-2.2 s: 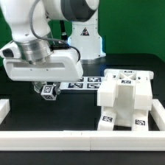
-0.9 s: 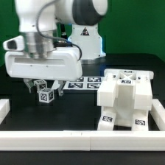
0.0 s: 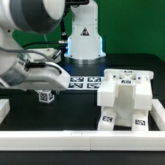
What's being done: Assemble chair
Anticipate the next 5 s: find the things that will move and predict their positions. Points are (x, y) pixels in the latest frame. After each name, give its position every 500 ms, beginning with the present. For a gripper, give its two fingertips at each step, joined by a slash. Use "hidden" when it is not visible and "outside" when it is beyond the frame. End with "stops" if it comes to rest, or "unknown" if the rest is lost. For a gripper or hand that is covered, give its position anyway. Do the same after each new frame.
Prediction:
white tagged cube nut: (47, 95) hidden hidden hidden hidden (56, 71) (70, 67) (101, 61) (129, 58) (135, 60) (139, 60)
gripper: (32, 92)/(53, 92) (28, 94)/(48, 97) (33, 94)/(52, 98) (38, 95)/(46, 97) (40, 83)/(49, 84) (40, 77)/(50, 77) (74, 56)/(85, 56) (104, 50)/(117, 50) (123, 51)/(136, 52) (128, 53)/(142, 54) (132, 53)/(146, 54)

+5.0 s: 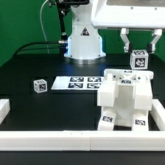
white tagged cube nut: (139, 60) (143, 65) (145, 69) (144, 71) (144, 72) (144, 72) (144, 72) (144, 72) (144, 72) (146, 73) (146, 73)
gripper: (132, 53)/(146, 54) (137, 60)/(150, 60) (138, 63)/(151, 63) (138, 65)/(151, 65) (133, 65)/(157, 66) (127, 65)/(158, 66) (128, 59)/(161, 58) (130, 60)/(163, 59) (131, 69)/(163, 68) (135, 68)/(162, 69) (142, 68)/(155, 69)

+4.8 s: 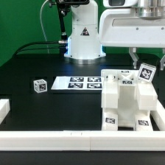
white chair assembly: (128, 100) (127, 100) (128, 100) (127, 100) (127, 100) (127, 100) (127, 100) (128, 100) (129, 101) (130, 101) (131, 101)
gripper: (142, 68)/(156, 69) (142, 68)/(153, 70) (142, 68)/(149, 70) (140, 68)/(150, 72) (131, 69)/(154, 72) (128, 71)/(159, 72) (135, 73)/(155, 74) (139, 73)/(152, 75) (144, 73)/(151, 75) (143, 72)/(153, 77) (134, 72)/(160, 76)

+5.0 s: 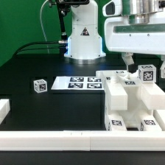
white tagged cube nut: (147, 74) (147, 74) (147, 74) (149, 74) (152, 74) (155, 74) stops
white chair assembly: (131, 101) (131, 101) (131, 101) (133, 101) (136, 101) stops
gripper: (134, 72)/(160, 76) (132, 75)/(164, 76) (139, 76)/(156, 76) (143, 75)/(154, 76) (152, 75)/(156, 78) (149, 74)/(160, 80) (138, 76)/outside (141, 75)/outside (147, 75)/(160, 77) (153, 75)/(159, 78) (150, 73)/(164, 79)

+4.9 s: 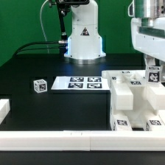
gripper: (153, 75)/(161, 79) (142, 74)/outside (141, 75)/outside (148, 75)/(162, 77) (155, 75)/(162, 77) (154, 75)/(161, 78) (142, 74)/outside (138, 74)/outside (144, 76)/(164, 78) (149, 77)/(161, 79) (154, 77)/(158, 80)

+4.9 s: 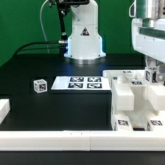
white chair assembly: (138, 101) (136, 100) (135, 99) (134, 99) stops
gripper: (153, 76)/(158, 79) (155, 77)/(155, 80) (155, 75)/(154, 83) (149, 58)/(150, 63) (149, 60)/(150, 65) (120, 59)/(125, 63) (107, 59)/(122, 61) (78, 61)/(100, 60) (75, 62)/(97, 60) (52, 66)/(70, 64) (46, 70)/(63, 70)

